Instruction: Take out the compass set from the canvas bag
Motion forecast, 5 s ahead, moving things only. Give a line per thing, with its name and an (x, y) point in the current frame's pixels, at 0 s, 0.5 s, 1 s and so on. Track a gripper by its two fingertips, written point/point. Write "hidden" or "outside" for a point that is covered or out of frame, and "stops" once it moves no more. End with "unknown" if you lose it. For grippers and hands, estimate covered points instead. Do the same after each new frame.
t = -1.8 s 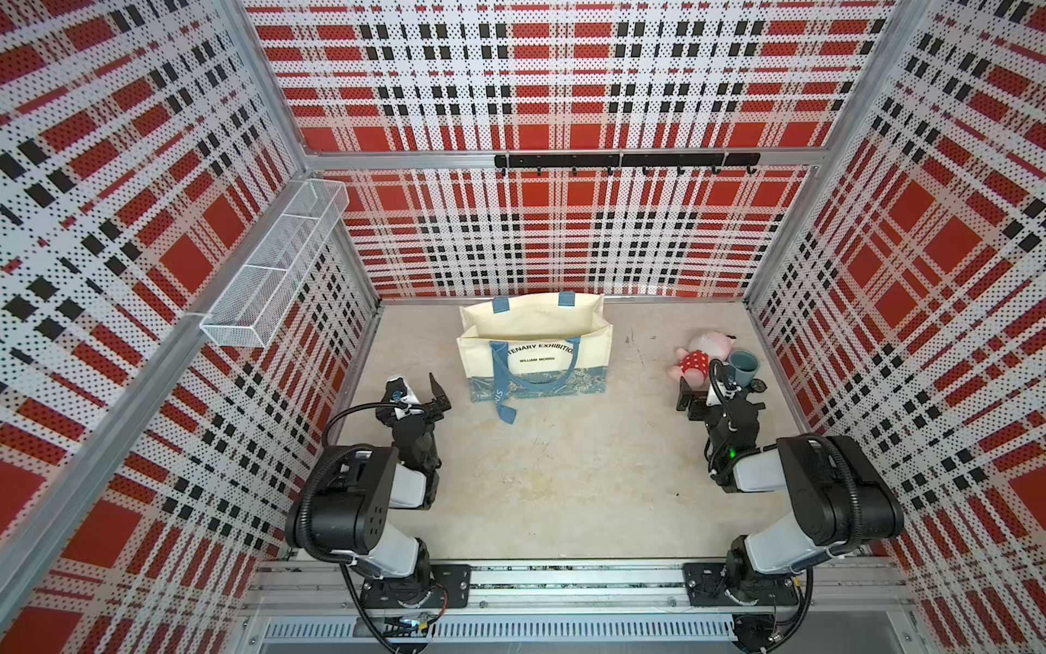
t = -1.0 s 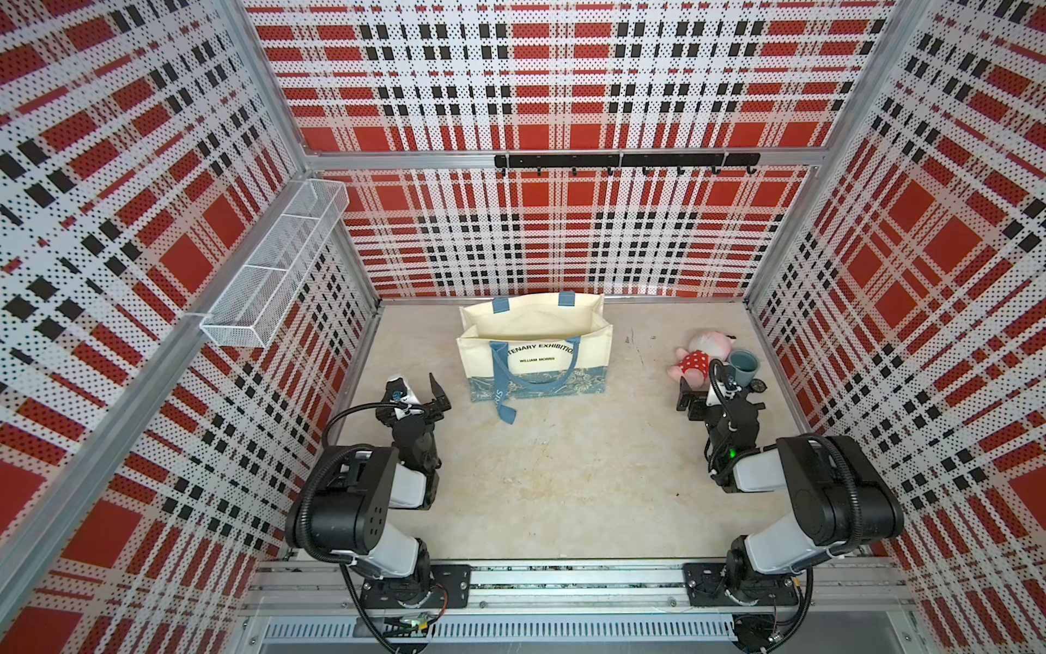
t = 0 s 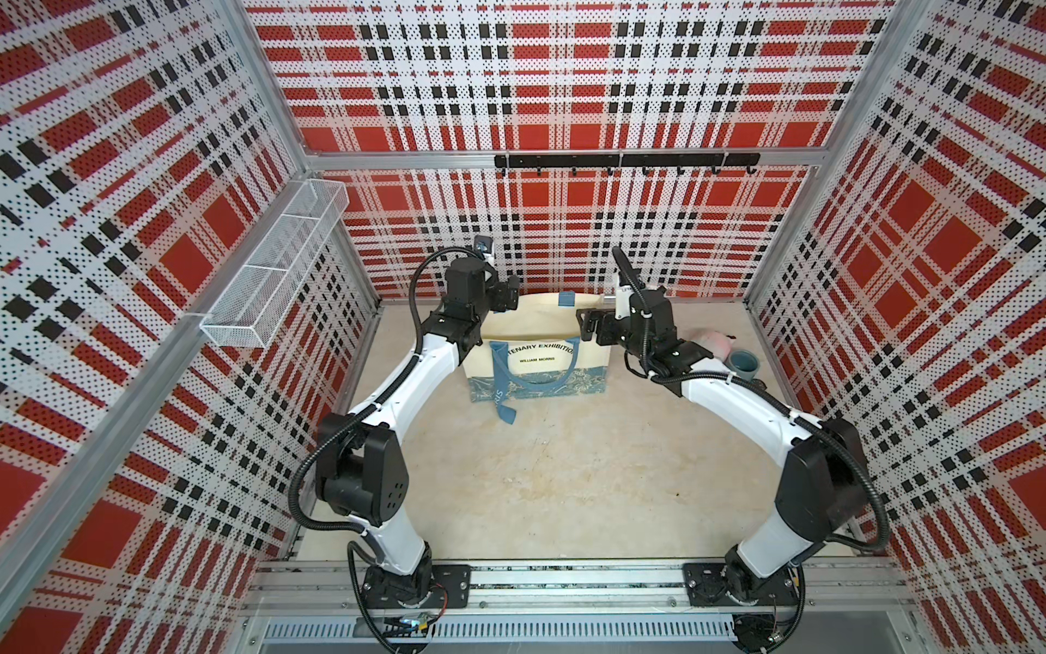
cream canvas bag with blue handles: (536, 348) (536, 349) (536, 349) (536, 350) (536, 349) (536, 349) (536, 348) (537, 348) (550, 360) (561, 382) (561, 387)
red and blue compass set case: hidden hidden hidden hidden hidden hidden hidden hidden (553, 361) (564, 384) (564, 383)
robot's left gripper: (475, 273)/(516, 280) (494, 266)/(529, 287) (505, 260)/(532, 284) (518, 274)/(541, 298) (528, 274)/(549, 301) (531, 278)/(552, 304) (505, 287)/(526, 310) (525, 298)/(527, 300) (551, 325)/(553, 327) (547, 336)/(548, 338) (549, 334)/(551, 337)
robot's right gripper: (579, 310)/(616, 309) (588, 328)/(627, 325) (592, 339)/(631, 334) (590, 340)/(629, 335) (588, 343)/(626, 337) (588, 345)/(626, 339) (588, 345)/(626, 339) (593, 345)/(631, 337) (609, 352)/(643, 335) (608, 372)/(626, 343) (584, 358)/(588, 347)

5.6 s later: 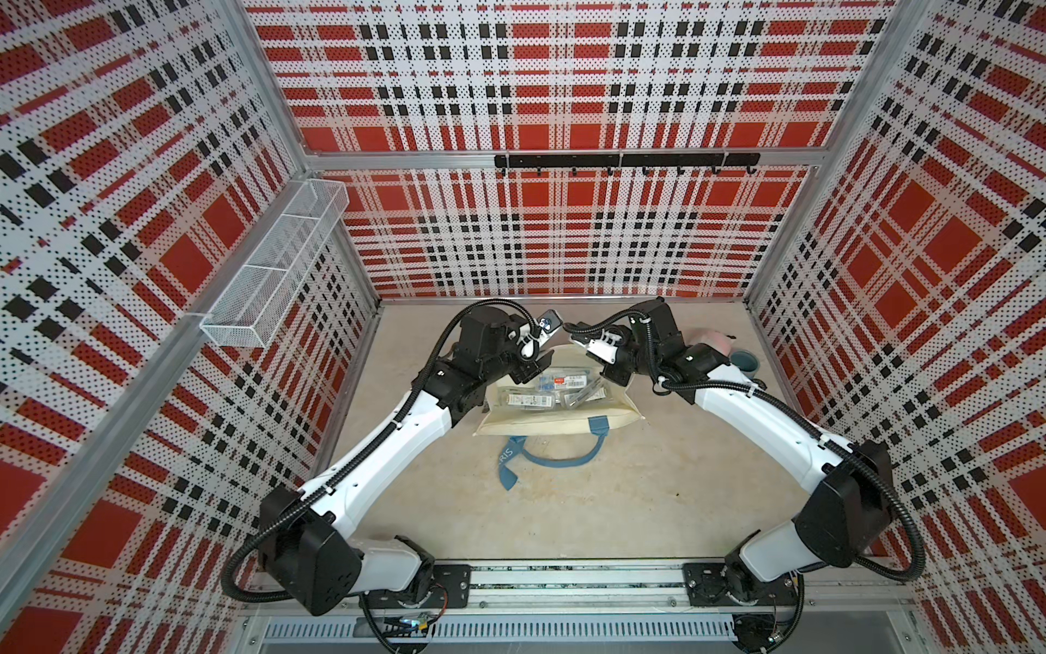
cream canvas bag with blue handles: (561, 394) (561, 397) (561, 400) (561, 404) (557, 407) (556, 412) (553, 411) (552, 409) (551, 408) (555, 417) (553, 420)
red and blue compass set case: (564, 383) (565, 383) (565, 383) (564, 385) (564, 388) (559, 394) (554, 395) (551, 398) stops
clear compass set case: (575, 396) (575, 396) (575, 396) (575, 398) (572, 401) (559, 389) (553, 384) (551, 383) (550, 382) (554, 390) (553, 392)
robot's left gripper: (533, 326)/(552, 354) (539, 342)/(551, 361) (536, 353)/(542, 363) (536, 352)/(538, 354) (535, 348)/(537, 350) (534, 355)/(536, 357) stops
robot's right gripper: (588, 354)/(590, 349) (592, 354)/(594, 350) (593, 353)/(594, 349) (590, 357)/(600, 331) (568, 431)/(570, 414) (562, 469)/(564, 455) (547, 422)/(552, 399) (550, 422)/(554, 403) (553, 410)/(556, 397) (537, 417)/(540, 403) (547, 419)/(550, 406)

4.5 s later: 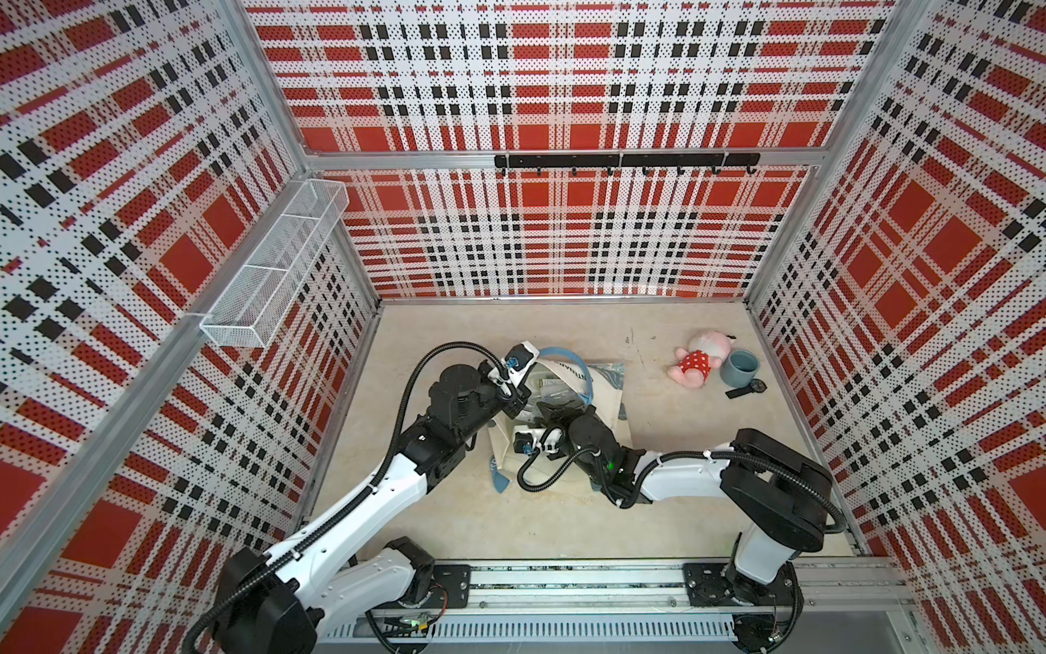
red and blue compass set case: (554, 405) (552, 405) (551, 401) (551, 399) (551, 399) (551, 398) (552, 397) (558, 400) (582, 398) (632, 417) (633, 439)
robot's left gripper: (533, 361)/(535, 363) (533, 362)/(535, 363) (531, 363)/(533, 364) (530, 364)/(532, 365) (529, 363)/(531, 365) (527, 362)/(529, 364) (523, 359)/(525, 361) (514, 351)/(516, 352) (503, 345)/(505, 346) stops
robot's right gripper: (537, 416)/(541, 402) (547, 420)/(551, 406) (555, 417)/(559, 403) (555, 411)/(557, 400) (552, 406)/(554, 399) (547, 405)/(549, 398) (548, 412)/(550, 404) (549, 431)/(552, 422) (588, 422)/(593, 413) (640, 422)/(647, 421) (631, 448)/(637, 449)

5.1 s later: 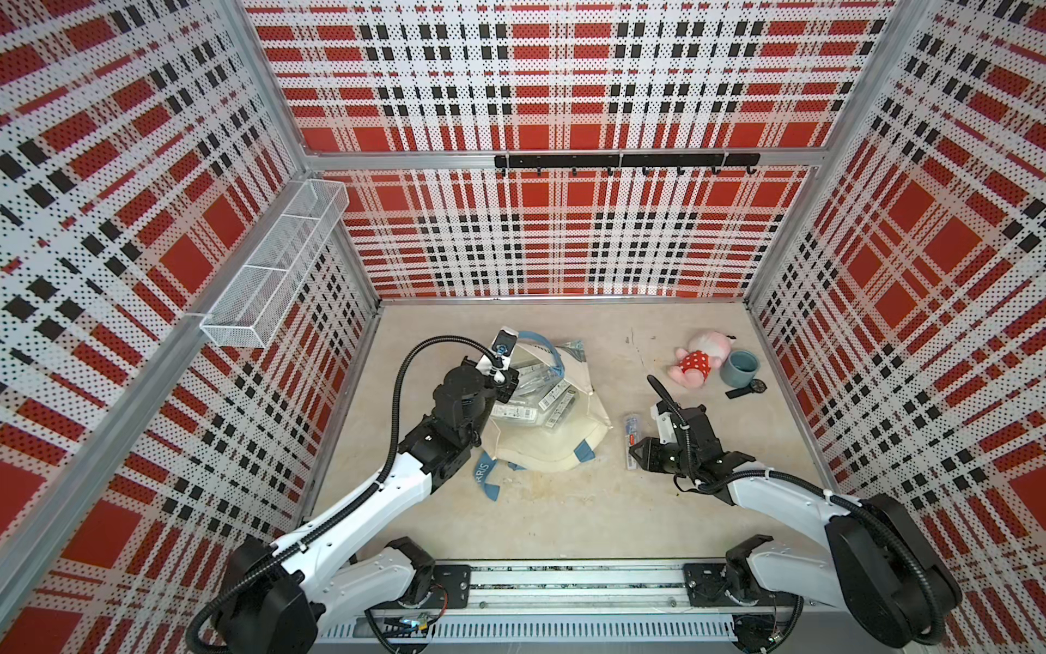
robot's left gripper: (501, 344)/(504, 345) (503, 344)/(505, 345) (505, 345)/(508, 346) (506, 345)/(509, 346) (507, 347)/(509, 348) (498, 346)/(523, 360) (515, 343)/(543, 367) (524, 354)/(525, 354) (530, 355)/(530, 356) stops
robot's right gripper: (631, 450)/(639, 451) (632, 441)/(652, 442) (585, 386)/(607, 364) (568, 382)/(585, 361) (558, 391)/(573, 369) (570, 371)/(571, 370) (569, 367)/(570, 366) (567, 371)/(575, 362) (544, 442)/(548, 426) (564, 447)/(562, 424) (560, 435)/(556, 415)

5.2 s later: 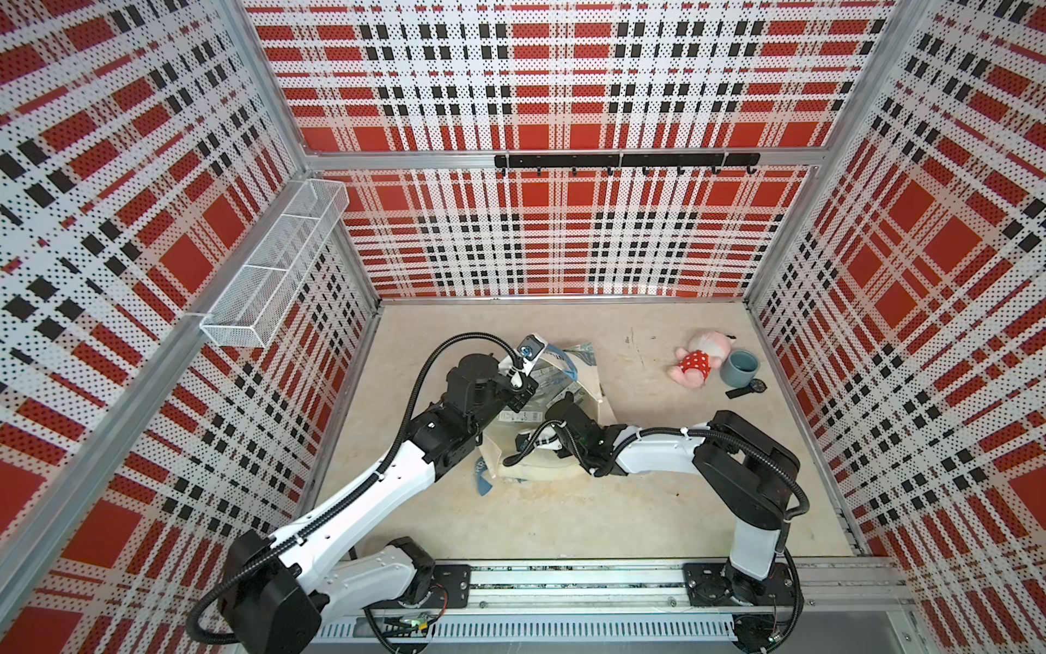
clear compass set case: (551, 394) (547, 398) (547, 400) (552, 403) (563, 410) (583, 418) (639, 433) (673, 444) stops
robot's right gripper: (556, 426)/(553, 409) (555, 425)/(554, 410) (553, 420)/(552, 412) (550, 422)/(550, 414) (537, 434)/(537, 425) (559, 395)/(565, 385) (672, 378)/(681, 377) (660, 428)/(672, 429) (651, 425)/(672, 427) (656, 432)/(681, 435) (654, 435)/(673, 439)

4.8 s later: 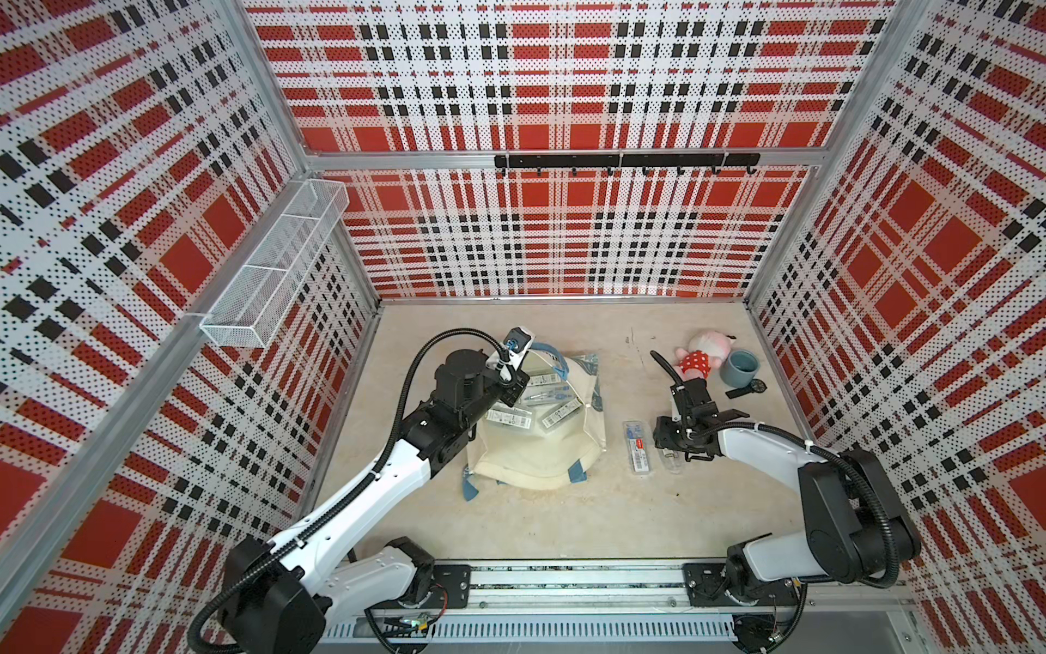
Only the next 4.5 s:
robot's right gripper: (656, 435)/(675, 438) (652, 436)/(672, 440) (640, 412)/(662, 409) (565, 456)/(575, 433) (533, 454)/(538, 435) (516, 434)/(524, 411) (510, 432)/(521, 405) (511, 418)/(522, 400) (511, 420)/(522, 405) (516, 425)/(527, 411)

